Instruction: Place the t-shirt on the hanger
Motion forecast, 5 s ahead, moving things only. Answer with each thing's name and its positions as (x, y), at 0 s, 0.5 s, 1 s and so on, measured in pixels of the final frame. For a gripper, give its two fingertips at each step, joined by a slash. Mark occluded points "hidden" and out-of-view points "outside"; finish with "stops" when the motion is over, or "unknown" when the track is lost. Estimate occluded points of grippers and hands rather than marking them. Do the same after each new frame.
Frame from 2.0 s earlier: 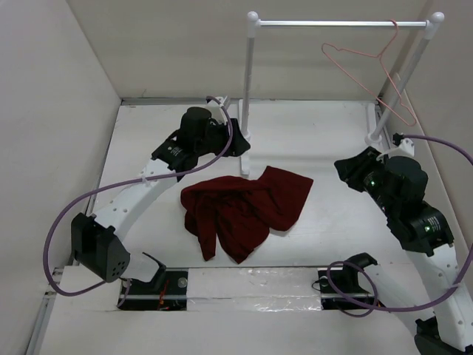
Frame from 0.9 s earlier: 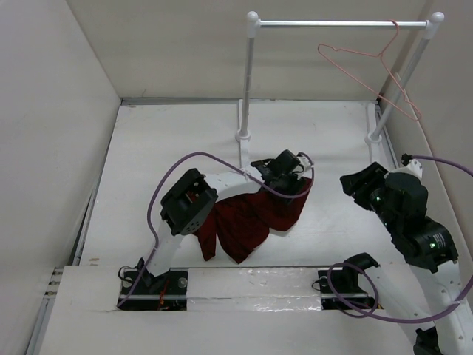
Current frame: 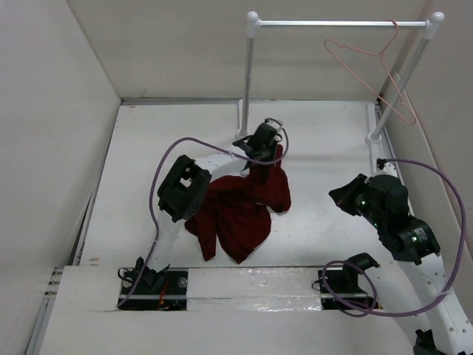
dark red t-shirt: (239, 208) (240, 205) (240, 203) (243, 204) (248, 206) stops
robot's left gripper: (272, 161)/(274, 162) (264, 128)/(269, 128) (255, 183)/(269, 189) (259, 224)/(271, 232) (272, 240)/(274, 242) (276, 234)/(285, 240) (279, 177)/(286, 180) (283, 167)/(294, 172) (282, 169)/(286, 171) (277, 165)/(279, 167) (276, 159)/(278, 159)
robot's right gripper: (330, 191)/(330, 191) (303, 196)/(304, 196) (287, 191)/(293, 194) (285, 181)/(288, 183) (290, 162)/(290, 162) (293, 166)/(302, 171) (321, 170)/(321, 170) (317, 195)/(317, 195) (315, 202)/(316, 202) (310, 197)/(316, 202) (286, 183)/(297, 188)

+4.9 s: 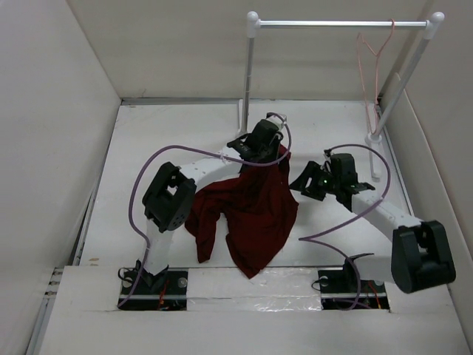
dark red t-shirt: (250, 207) (245, 205) (241, 198) (218, 180) (229, 187) (233, 189) (232, 190) (232, 192) (232, 192) (232, 189) (233, 184)
pink wire hanger: (371, 71) (372, 71) (372, 71) (370, 71) (371, 72) (372, 71) (371, 72) (372, 72) (381, 75) (376, 56) (348, 102)
robot's left gripper: (276, 156)/(278, 157) (275, 158)/(277, 159) (236, 136)/(239, 136) (221, 134)/(223, 134) (246, 150)/(249, 151) (252, 142)/(254, 142) (248, 143)/(251, 144) (247, 148)/(250, 149) (248, 149)/(251, 150) (250, 139)/(253, 140) (252, 129)/(255, 130)
robot's right gripper: (289, 186)/(300, 192) (273, 170)/(286, 173) (263, 143)/(263, 143) (261, 146)/(261, 146) (277, 153)/(277, 153) (327, 106)/(327, 106) (372, 66)/(389, 77) (370, 77)/(378, 81) (380, 76)/(380, 76) (377, 68)/(377, 68) (345, 110)/(345, 110)

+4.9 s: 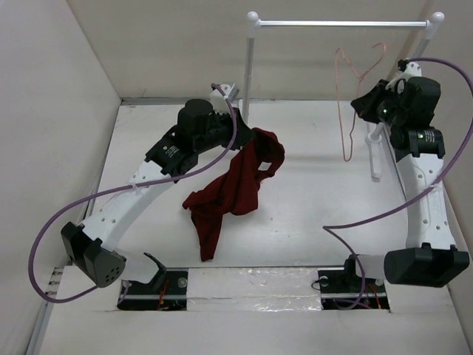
dark red t-shirt: (233, 186) (233, 177) (232, 177) (232, 177) (230, 176) (228, 163) (230, 149) (232, 155) (232, 157) (232, 160) (231, 163)
pink wire hanger: (353, 92) (330, 142) (308, 146) (287, 150) (266, 147) (252, 128) (254, 116) (258, 123) (257, 125) (252, 126) (246, 128)
robot's left gripper: (252, 132)/(255, 133) (252, 116)/(255, 116) (256, 109)/(259, 109) (262, 120)/(264, 120) (259, 128)/(262, 129) (255, 139)/(257, 140) (235, 123)/(246, 125) (239, 101)/(253, 97) (250, 103)/(264, 97) (259, 102)/(262, 100) (243, 109)/(245, 108)
robot's right gripper: (353, 101)/(353, 101) (337, 156)/(337, 156) (323, 179)/(323, 179) (293, 169)/(293, 169) (271, 149)/(271, 149) (253, 127)/(253, 127) (264, 129)/(264, 129) (266, 135)/(266, 135) (264, 138)/(264, 138) (253, 140)/(253, 140) (251, 148)/(259, 146)

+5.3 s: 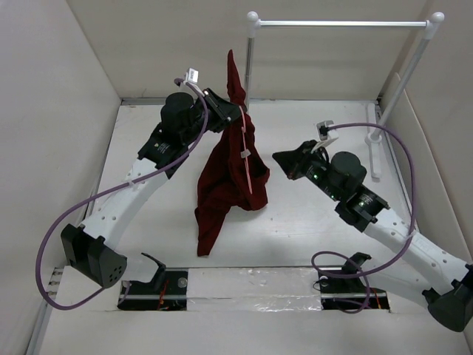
dark red t-shirt: (229, 164) (230, 165) (230, 165) (233, 153) (237, 174) (236, 188) (232, 201) (229, 213) (229, 212) (230, 215) (230, 216)
pink wire hanger: (242, 127) (243, 128) (243, 128) (250, 115) (248, 137) (244, 157) (242, 174) (240, 190) (239, 189) (247, 193) (252, 196)
robot's left gripper: (242, 109)/(244, 107) (244, 109)/(246, 107) (244, 108)/(246, 107) (249, 87)/(250, 85) (248, 114)/(249, 112) (242, 157)/(243, 155) (242, 178)/(242, 175) (242, 179)/(243, 177) (242, 178)/(243, 176) (241, 172)/(246, 164) (227, 142)/(240, 135)
robot's right gripper: (273, 154)/(273, 154) (262, 184)/(273, 180) (260, 173)/(260, 173) (262, 195)/(262, 195) (254, 180)/(254, 180) (237, 208)/(237, 208) (237, 213)/(248, 212) (241, 201)/(244, 201) (238, 203)/(241, 202) (240, 205)/(240, 205) (250, 206)/(250, 206)

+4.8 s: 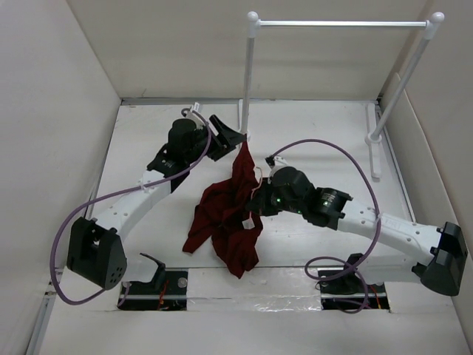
dark red t-shirt: (230, 216) (231, 217) (232, 217) (232, 217) (231, 216) (234, 210) (244, 211) (268, 168) (288, 177) (304, 172) (327, 148)
pink wire hanger: (251, 195) (252, 197) (253, 199) (253, 199) (253, 202) (257, 188) (265, 178) (301, 123) (316, 118) (355, 99) (384, 75)
robot's left gripper: (234, 146)/(245, 137) (227, 144)/(241, 139) (234, 143)/(247, 138) (239, 136)/(241, 135) (237, 122)/(239, 122) (223, 120)/(225, 119) (213, 103)/(216, 102) (206, 86)/(208, 84) (200, 96)/(209, 93) (212, 123)/(217, 122) (207, 143)/(218, 145)
robot's right gripper: (247, 207)/(247, 207) (253, 205)/(253, 205) (252, 208)/(252, 208) (251, 209)/(251, 209) (250, 212)/(250, 212) (254, 200)/(254, 200) (273, 181)/(273, 181) (303, 114)/(303, 114) (321, 122)/(321, 122) (356, 99)/(356, 99) (383, 71)/(383, 71)

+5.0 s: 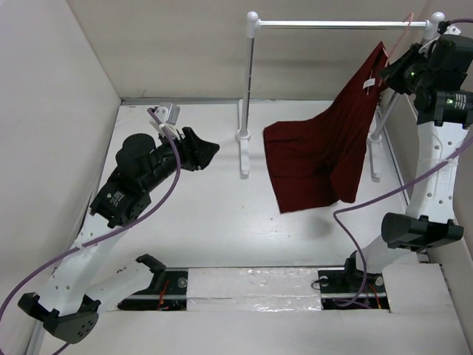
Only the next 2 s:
dark red t-shirt: (327, 148) (338, 139) stops
pink wire hanger: (384, 75) (402, 67) (401, 74) (398, 75) (397, 75)
robot's left gripper: (207, 143)/(218, 145) (214, 148)/(225, 150) (218, 145)/(230, 147) (217, 128)/(235, 131) (202, 115)/(223, 114)
robot's right gripper: (383, 71)/(383, 71) (397, 63)/(397, 63) (391, 73)/(391, 73) (399, 53)/(415, 72) (318, 133)/(327, 129)

